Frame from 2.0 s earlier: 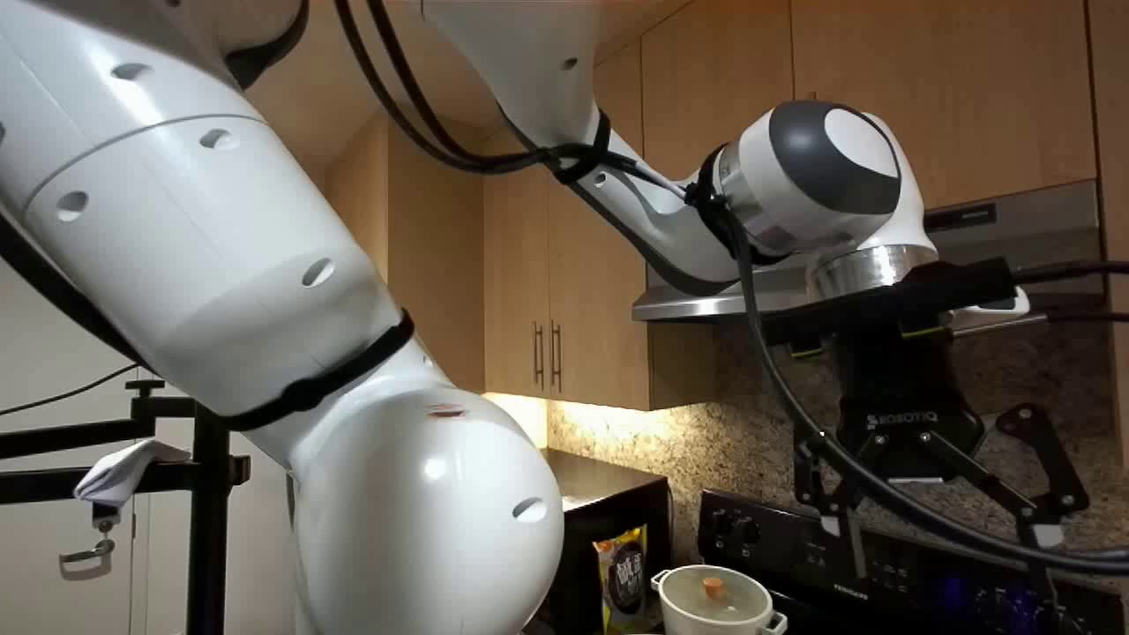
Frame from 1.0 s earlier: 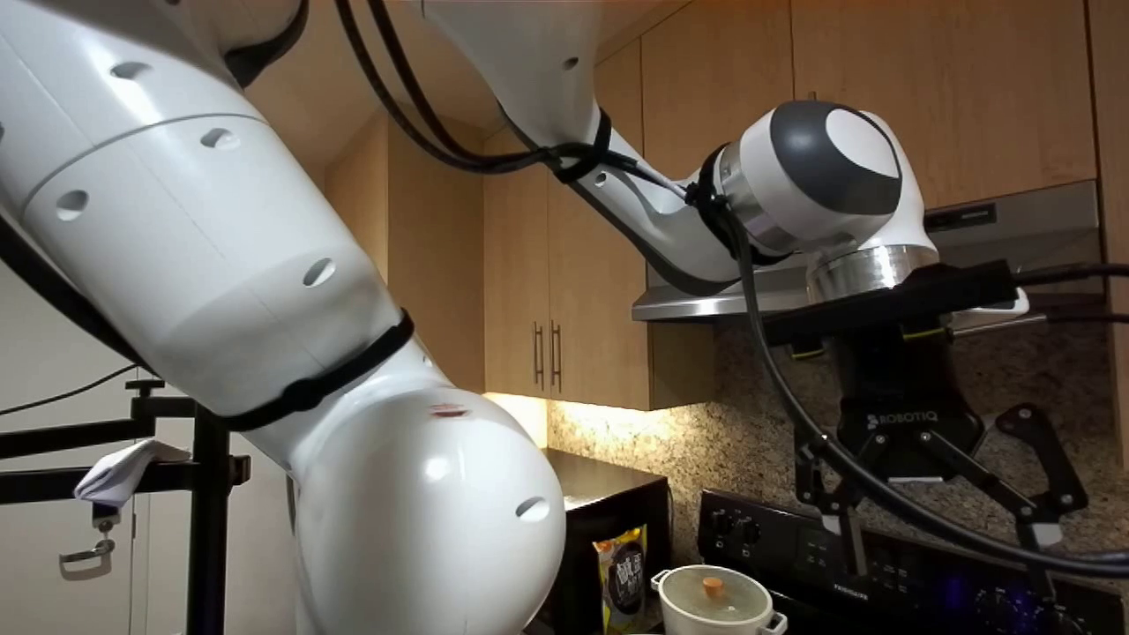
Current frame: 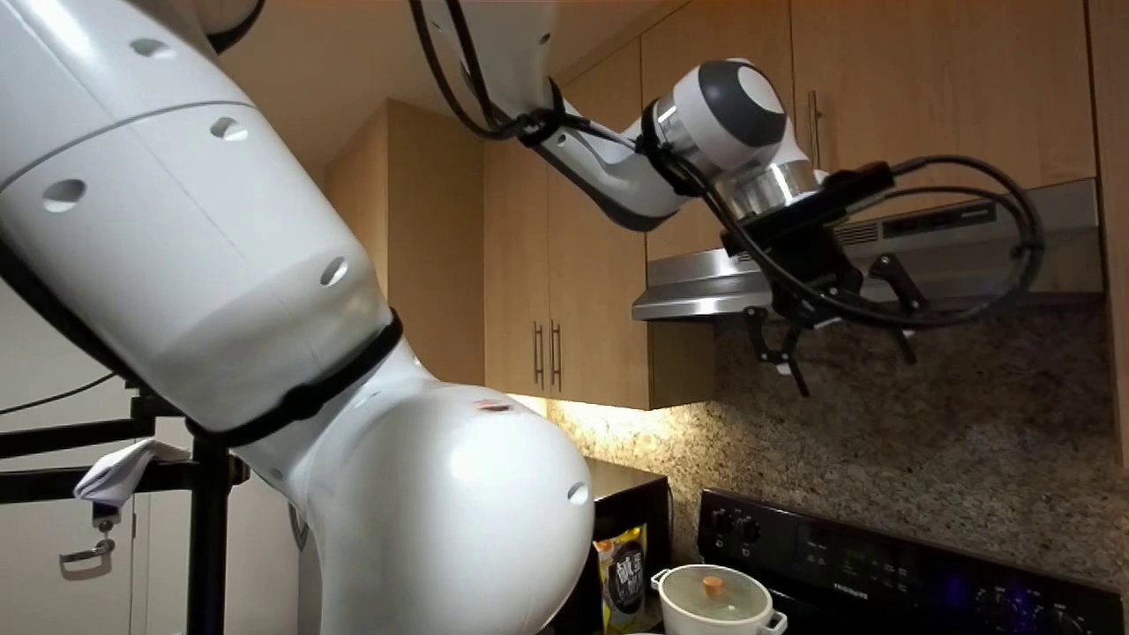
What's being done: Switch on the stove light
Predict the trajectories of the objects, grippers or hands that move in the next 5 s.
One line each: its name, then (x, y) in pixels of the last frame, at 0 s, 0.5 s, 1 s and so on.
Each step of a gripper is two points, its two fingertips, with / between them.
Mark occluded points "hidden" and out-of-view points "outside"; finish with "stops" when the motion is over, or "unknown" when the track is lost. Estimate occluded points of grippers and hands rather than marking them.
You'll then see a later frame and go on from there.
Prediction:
gripper: (912, 368)/(815, 398) (847, 278)/(773, 311) (864, 252)/(791, 280) (871, 237)/(798, 266) (871, 237)/(798, 266) (871, 237)/(798, 266) (871, 237)/(798, 266) (885, 219)/(813, 251) (904, 212)/(838, 242) (903, 221)/(839, 249) (903, 221)/(839, 249)

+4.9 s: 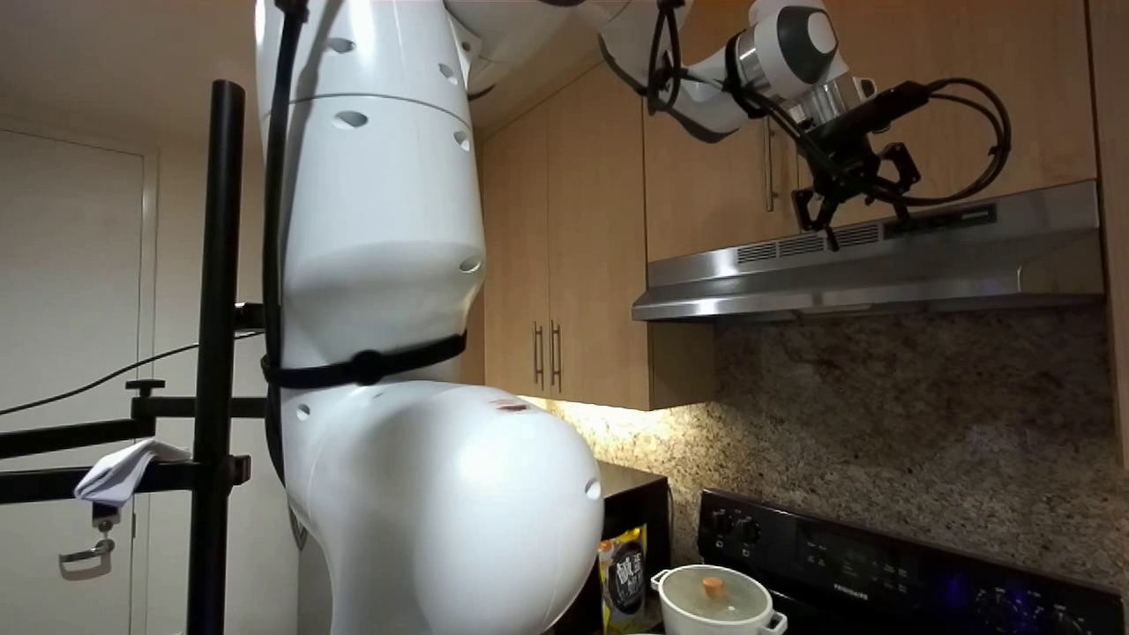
gripper: (903, 221)/(839, 249) (903, 221)/(839, 249) (904, 221)/(840, 249) (914, 209)/(854, 240) (939, 208)/(884, 237) (947, 221)/(894, 243) (953, 217)/(897, 236) (959, 217)/(901, 233) (962, 216)/(906, 233) (964, 217)/(910, 232) (992, 195)/(930, 217)

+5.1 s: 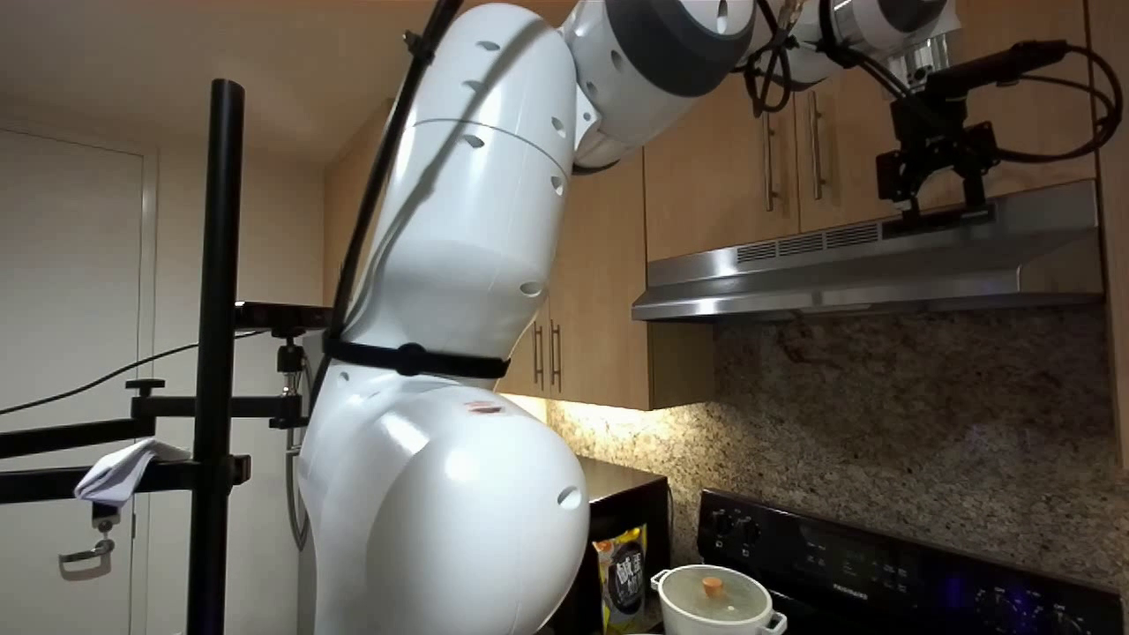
gripper: (976, 207)/(917, 226) (909, 244)/(861, 258) (918, 243)/(872, 260) (959, 226)/(910, 248) (963, 212)/(914, 237) (955, 213)/(908, 238) (955, 234)/(909, 257) (956, 232)/(910, 256) (954, 213)/(909, 239) (951, 210)/(906, 237) (962, 222)/(915, 247)

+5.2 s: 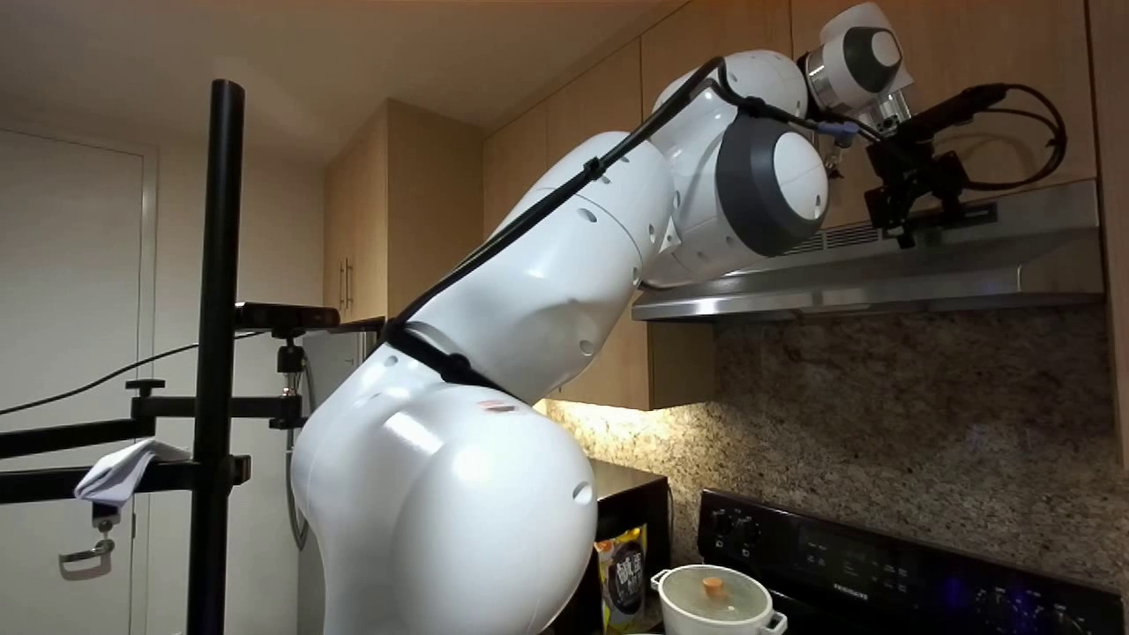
gripper: (959, 222)/(913, 247) (948, 224)/(903, 248) (934, 226)/(890, 250) (936, 224)/(893, 248) (945, 221)/(900, 246) (973, 214)/(924, 241) (957, 217)/(910, 243) (947, 222)/(901, 247) (946, 223)/(900, 248) (944, 223)/(898, 248) (922, 227)/(880, 251)

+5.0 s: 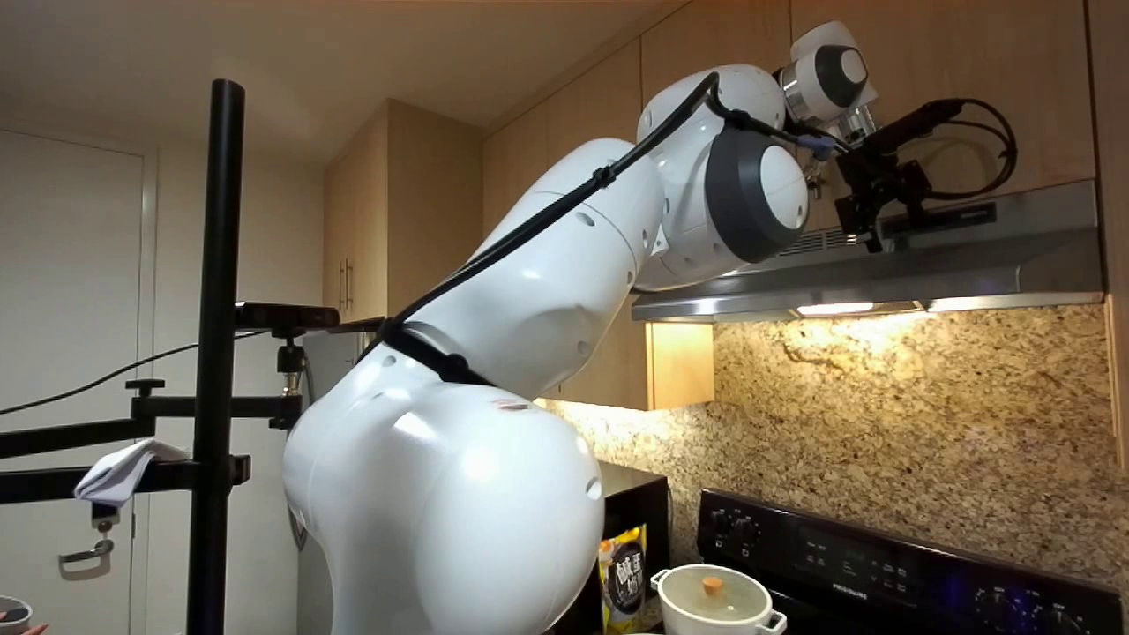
gripper: (922, 227)/(880, 251) (922, 227)/(880, 251) (905, 223)/(863, 246) (924, 220)/(865, 237) (953, 213)/(884, 232) (955, 211)/(885, 231) (975, 204)/(902, 227) (1033, 196)/(948, 221) (1049, 200)/(959, 224) (1057, 201)/(967, 226) (1119, 205)/(1015, 230)

